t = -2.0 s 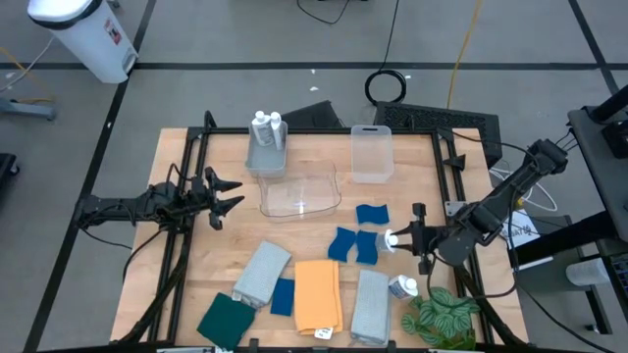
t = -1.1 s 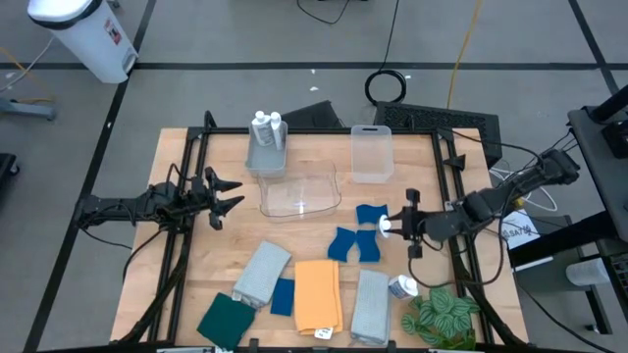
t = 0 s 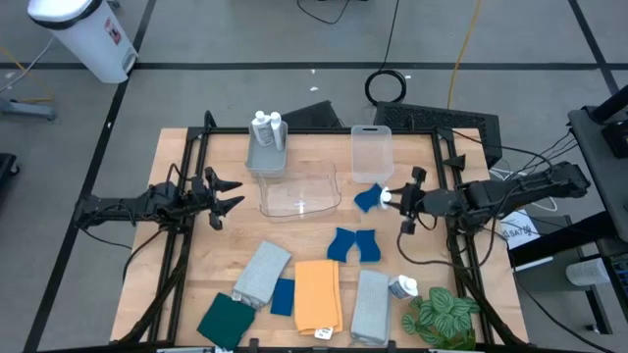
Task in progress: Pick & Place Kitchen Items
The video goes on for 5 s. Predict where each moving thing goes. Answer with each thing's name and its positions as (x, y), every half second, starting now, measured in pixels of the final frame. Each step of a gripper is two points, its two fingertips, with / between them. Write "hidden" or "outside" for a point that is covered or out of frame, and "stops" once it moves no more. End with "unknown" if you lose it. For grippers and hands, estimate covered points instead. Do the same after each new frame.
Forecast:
white bottle: (384, 199) (384, 208) (385, 216) (387, 211) (388, 210) (386, 210) (384, 210) (380, 211) (378, 208) stops
robot's right gripper: (384, 199)/(385, 194) (384, 213)/(384, 207) (387, 210)/(387, 205) (387, 204)/(390, 192) (388, 214)/(392, 193) (394, 214)/(398, 194) (387, 219)/(390, 201) (380, 221)/(384, 204) (381, 214)/(386, 197) (380, 227)/(382, 209) (382, 222)/(384, 205)

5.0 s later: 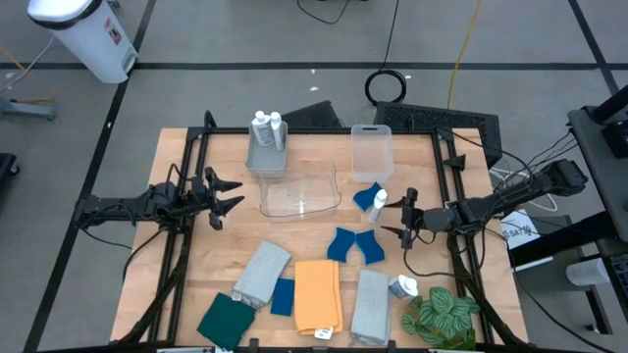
white bottle: (377, 206) (378, 206) (378, 206) (378, 206) (378, 206) (376, 214) (375, 222) (374, 229) (374, 232) (375, 236) (366, 241)
robot's right gripper: (382, 222)/(384, 205) (389, 200)/(394, 186) (390, 176)/(391, 176) (381, 180)/(381, 180) (381, 184)/(381, 184) (381, 193)/(381, 193) (383, 207)/(383, 207) (383, 206)/(382, 206) (387, 228)/(384, 217) (390, 241)/(385, 229) (383, 235)/(381, 221)

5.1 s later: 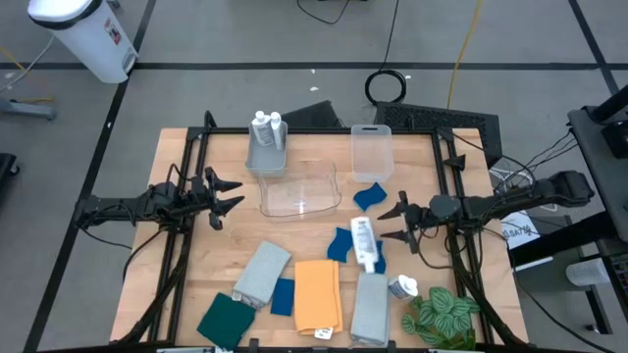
white bottle: (364, 242) (360, 241) (356, 240) (352, 238) (347, 236) (345, 232) (347, 232) (351, 236) (351, 234) (350, 232) (350, 221)
blue wavy sponge: (341, 244) (341, 244) (339, 244) (337, 244) (335, 243) (336, 243) (336, 243) (334, 243) (328, 239) (322, 236) (321, 235)
robot's right gripper: (383, 235)/(380, 221) (374, 234)/(371, 218) (371, 241)/(363, 222) (366, 236)/(358, 221) (360, 233)/(357, 226) (360, 230)/(360, 230) (352, 234)/(350, 228) (355, 243)/(344, 224) (357, 239)/(348, 222) (353, 231)/(350, 226) (355, 221)/(354, 215)

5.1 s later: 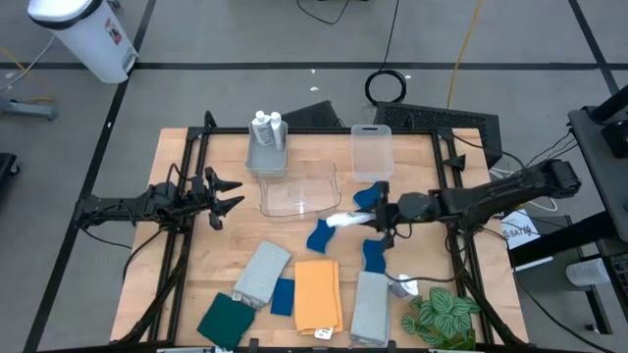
white bottle: (350, 219) (356, 200) (361, 185) (368, 178) (382, 208) (370, 198) (367, 195) (364, 186) (355, 188) (346, 198) (340, 199)
robot's left gripper: (243, 185)/(245, 198) (243, 185)/(245, 197) (236, 177)/(237, 190) (233, 172)/(235, 184) (238, 174)/(240, 185) (245, 176)/(247, 187) (248, 174)/(251, 185) (253, 165)/(257, 178) (301, 165)/(303, 180) (329, 178)/(330, 193) (331, 190)/(330, 206)
robot's right gripper: (356, 217)/(356, 210) (357, 204)/(357, 197) (364, 186)/(363, 180) (369, 180)/(368, 174) (384, 211)/(380, 205) (373, 202)/(369, 196) (369, 198)/(367, 191) (364, 188)/(363, 182) (355, 191)/(353, 184) (344, 203)/(342, 197) (341, 204)/(339, 198)

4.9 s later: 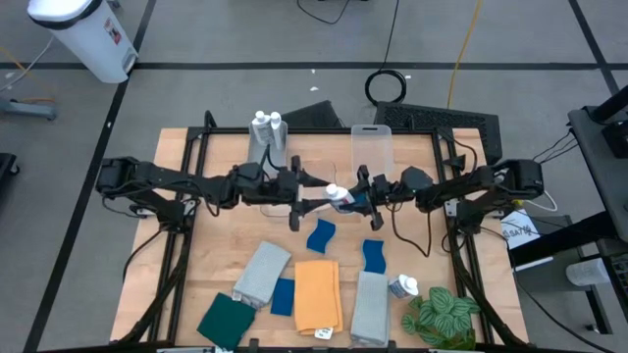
white bottle: (341, 198) (339, 204) (338, 202) (338, 202) (338, 202) (325, 206) (320, 206) (320, 207) (320, 207) (319, 206) (312, 190)
robot's left gripper: (331, 186)/(331, 201) (331, 190)/(330, 206) (331, 190)/(330, 206) (334, 189)/(334, 205) (334, 187)/(334, 203) (329, 188)/(330, 202) (317, 197)/(319, 211) (315, 196)/(316, 211) (313, 196)/(314, 211) (312, 200)/(313, 208) (309, 191)/(311, 199)
robot's right gripper: (340, 203)/(339, 197) (338, 210)/(336, 203) (337, 207)/(335, 201) (337, 207)/(335, 201) (337, 208)/(335, 201) (327, 211)/(326, 205) (326, 213)/(325, 207) (327, 213)/(326, 207) (327, 214)/(326, 207) (327, 214)/(326, 208) (334, 210)/(332, 193)

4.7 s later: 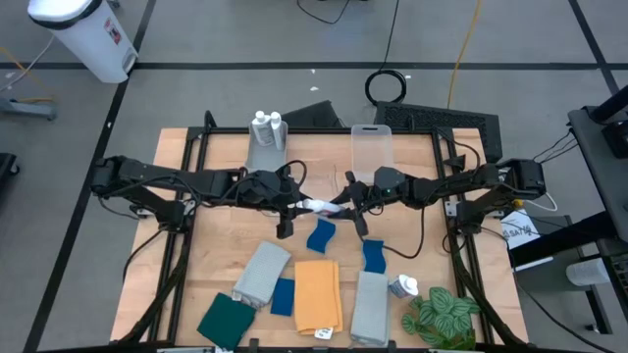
white bottle: (319, 206) (308, 180) (294, 160) (276, 147) (261, 137) (263, 137) (265, 137) (266, 137) (264, 136) (259, 135) (259, 136)
robot's left gripper: (312, 199)/(313, 207) (302, 178)/(305, 186) (273, 149)/(278, 155) (244, 137)/(250, 141) (247, 138)/(253, 141) (252, 140)/(258, 143) (249, 136)/(261, 143) (245, 132)/(259, 140) (244, 131)/(258, 139) (249, 127)/(263, 136) (256, 130)/(269, 140)
robot's right gripper: (327, 213)/(325, 205) (343, 201)/(344, 179) (358, 197)/(359, 174) (358, 198)/(359, 175) (358, 198)/(359, 175) (358, 198)/(359, 175) (358, 197)/(359, 175) (358, 198)/(359, 174) (358, 198)/(359, 175) (385, 229)/(379, 203) (419, 283)/(406, 259)

